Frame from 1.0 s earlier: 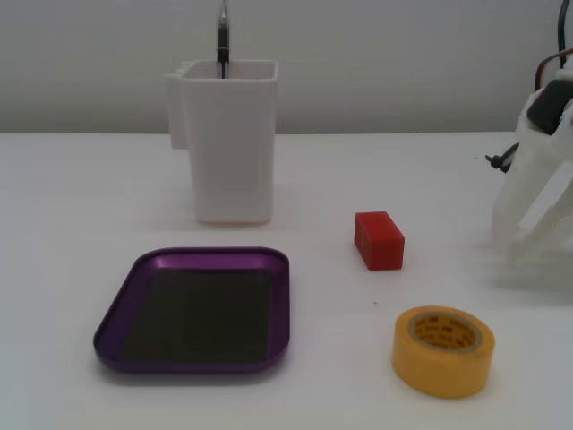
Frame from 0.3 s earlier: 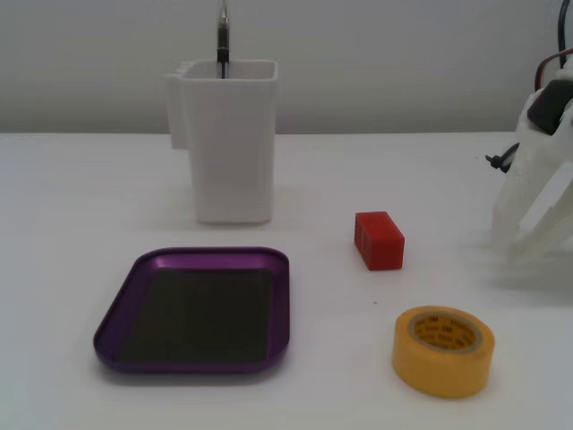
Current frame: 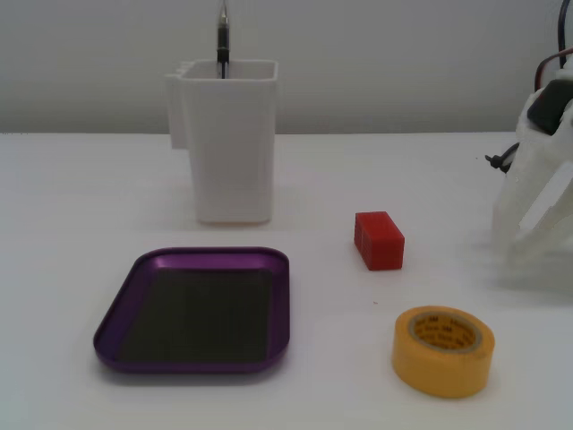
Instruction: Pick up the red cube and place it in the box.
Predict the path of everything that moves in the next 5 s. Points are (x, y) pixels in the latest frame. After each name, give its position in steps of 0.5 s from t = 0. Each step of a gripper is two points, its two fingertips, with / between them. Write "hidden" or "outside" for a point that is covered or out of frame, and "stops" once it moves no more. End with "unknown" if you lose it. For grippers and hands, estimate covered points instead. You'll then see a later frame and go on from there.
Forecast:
red block: (379, 240) (379, 240) (379, 240) (379, 240) (387, 213) (421, 105) (379, 109) (267, 228) (217, 254) (220, 272) (217, 276)
gripper: (534, 289)/(534, 288) (470, 131)/(470, 131) (435, 186)/(396, 178) (405, 241)/(365, 243) (392, 252)/(382, 252) (408, 70)/(396, 63) (363, 158)/(349, 149) (266, 251)/(254, 243) (217, 272)/(205, 265) (223, 296)/(211, 290) (232, 242)/(187, 224)

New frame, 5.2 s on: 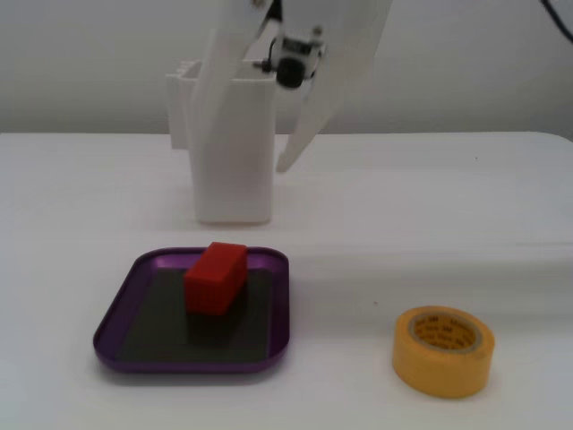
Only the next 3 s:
gripper: (265, 181)/(216, 165) outside (510, 139)/(464, 118) (498, 219)/(464, 189) (514, 274)/(477, 251) (532, 280)/(531, 279) (532, 280)/(532, 279)

